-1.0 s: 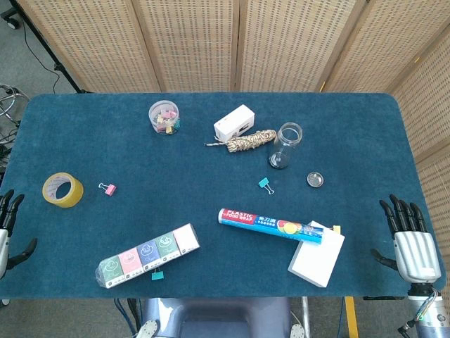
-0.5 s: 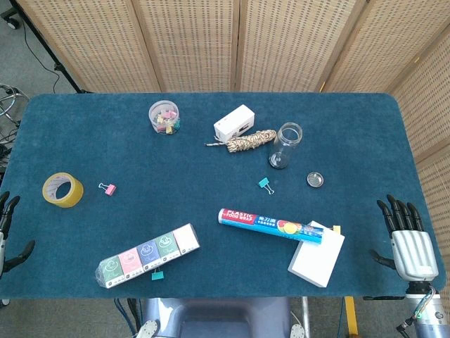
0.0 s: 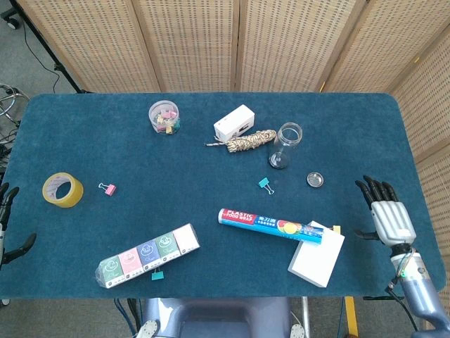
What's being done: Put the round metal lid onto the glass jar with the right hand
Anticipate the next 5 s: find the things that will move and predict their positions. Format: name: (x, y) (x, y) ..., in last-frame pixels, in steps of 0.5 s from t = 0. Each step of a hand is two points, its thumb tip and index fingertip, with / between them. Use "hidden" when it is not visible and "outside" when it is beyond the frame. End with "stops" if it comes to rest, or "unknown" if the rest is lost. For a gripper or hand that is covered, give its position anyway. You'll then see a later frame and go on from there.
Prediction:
round metal lid: (315, 180) (315, 180) (315, 180) (315, 180) (315, 180) (315, 180) (315, 180) (319, 175) (330, 160) (325, 134) (309, 129)
left robot hand: (34, 234)/(18, 188) (35, 234)/(18, 187) (31, 234)/(12, 186) (30, 233)/(10, 185) (28, 232)/(7, 184) (28, 232)/(6, 184) (29, 232)/(7, 184) (30, 232)/(8, 184) (27, 234)/(5, 185) stops
right robot hand: (355, 232)/(356, 182) (334, 200)/(331, 158) (329, 183)/(326, 163) (321, 185)/(317, 168) (316, 184)/(314, 172) (314, 184)/(315, 174) (314, 184)/(315, 174) (319, 180)/(319, 170) (331, 163)/(330, 154) (326, 137)/(325, 128) (309, 132)/(309, 123)

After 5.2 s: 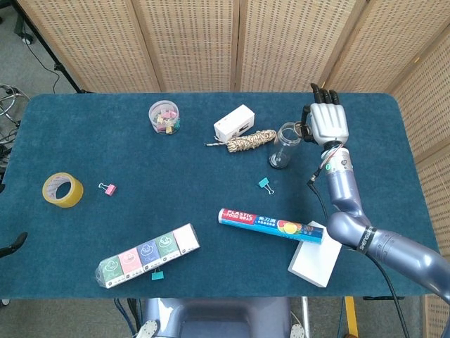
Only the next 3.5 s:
round metal lid: (302, 129) (295, 130) (291, 132) stops
left robot hand: (26, 233)/(4, 185) (25, 234)/(3, 185) (23, 233)/(0, 186) (22, 234)/(0, 186) (23, 234)/(0, 186) (25, 236)/(2, 188) (28, 240)/(7, 193) (29, 243)/(8, 196)
right robot hand: (303, 132)/(303, 123) (296, 133)/(296, 125) (293, 134)/(292, 126) (293, 136)/(291, 123) (299, 135)/(294, 113) (324, 149)/(320, 118) (362, 200)/(363, 148) (385, 237)/(390, 186)

